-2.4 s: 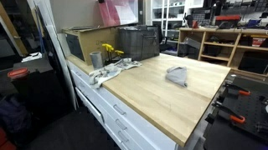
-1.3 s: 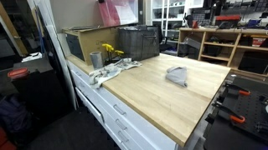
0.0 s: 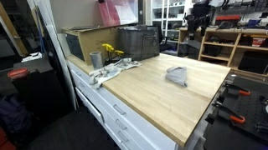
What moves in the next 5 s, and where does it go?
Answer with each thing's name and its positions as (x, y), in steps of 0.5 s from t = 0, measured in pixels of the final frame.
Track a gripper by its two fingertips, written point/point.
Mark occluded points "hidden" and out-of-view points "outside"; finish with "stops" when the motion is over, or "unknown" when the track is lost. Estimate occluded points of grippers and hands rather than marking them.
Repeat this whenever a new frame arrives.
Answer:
grey cloth: (177, 76) (177, 76) (177, 76) (177, 76) (177, 76) (177, 76) (176, 75) (173, 76) (168, 80) stops
gripper: (202, 36)/(192, 40) (193, 51)/(184, 55) (189, 62)/(180, 65) (188, 65)/(178, 67) (190, 69)/(182, 70) (184, 70)/(183, 70) (178, 65)/(177, 65) (165, 61)/(164, 61) (157, 67)/(151, 68) (163, 63)/(150, 64) (177, 62)/(165, 63)

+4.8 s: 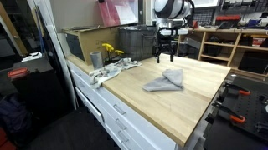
grey cloth: (167, 82) (167, 82) (167, 82) (167, 82) (167, 82) (167, 82) (169, 81) (177, 78) (189, 75) (188, 75) (188, 77)
gripper: (171, 62)/(159, 63) (183, 62)/(171, 63) (188, 65)/(177, 67) (190, 71)/(179, 72) (188, 72)/(177, 72) (183, 74)/(177, 74) (180, 73)/(179, 73) (194, 65)/(194, 65) (205, 58)/(204, 59) (202, 59)/(199, 59) (200, 59)/(200, 59)

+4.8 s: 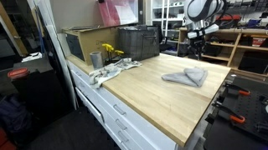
grey cloth: (188, 77) (188, 77) (188, 77) (188, 77) (188, 77) (188, 77) (188, 77) (188, 77) (184, 77) (172, 79) (161, 81)
gripper: (200, 59)/(200, 59) (205, 60)/(199, 61) (212, 62)/(199, 65) (204, 64)/(190, 66) (193, 67)/(180, 69) (183, 72)/(173, 73) (177, 75)/(171, 75) (179, 78)/(170, 79) (174, 78)/(172, 79) (162, 82)/(161, 82) (151, 78)/(149, 79)

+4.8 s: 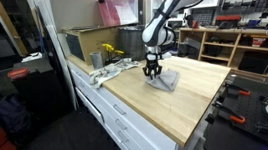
grey cloth: (164, 80) (157, 81) (157, 81) (157, 81) (157, 81) (157, 81) (158, 81) (168, 79) (175, 83) (179, 88) (180, 88)
gripper: (154, 80)/(152, 81) (152, 76)/(147, 77) (161, 66)/(151, 68) (169, 68)/(158, 70) (169, 73)/(158, 74) (169, 74)/(164, 74) (169, 71)/(169, 71) (190, 62)/(189, 62) (202, 68)/(201, 68) (201, 68)/(195, 73) (194, 63)/(184, 69)

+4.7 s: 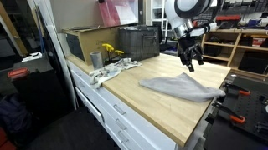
grey cloth: (180, 88) (180, 88) (180, 88) (180, 88) (180, 88) (179, 88) (167, 83) (159, 81) stops
gripper: (201, 65)/(192, 71) (184, 62)/(174, 67) (164, 65)/(155, 69) (157, 74)/(148, 79) (154, 85)/(147, 89) (150, 87)/(148, 88) (142, 69)/(142, 69) (136, 58)/(132, 59) (149, 55)/(140, 58) (164, 58)/(155, 60) (170, 66)/(162, 69)

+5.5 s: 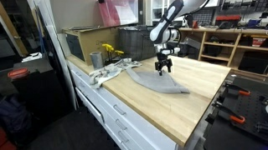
grey cloth: (157, 81) (157, 81) (157, 81) (158, 80) (167, 75) stops
gripper: (169, 72)/(161, 75) (167, 73)/(159, 76) (165, 74)/(158, 77) (163, 77)/(160, 78) (171, 70)/(171, 70) (175, 67)/(172, 69) (178, 65)/(170, 68) (179, 65)/(170, 69) (179, 63)/(169, 65) (179, 60)/(170, 62) (180, 61)/(170, 62)

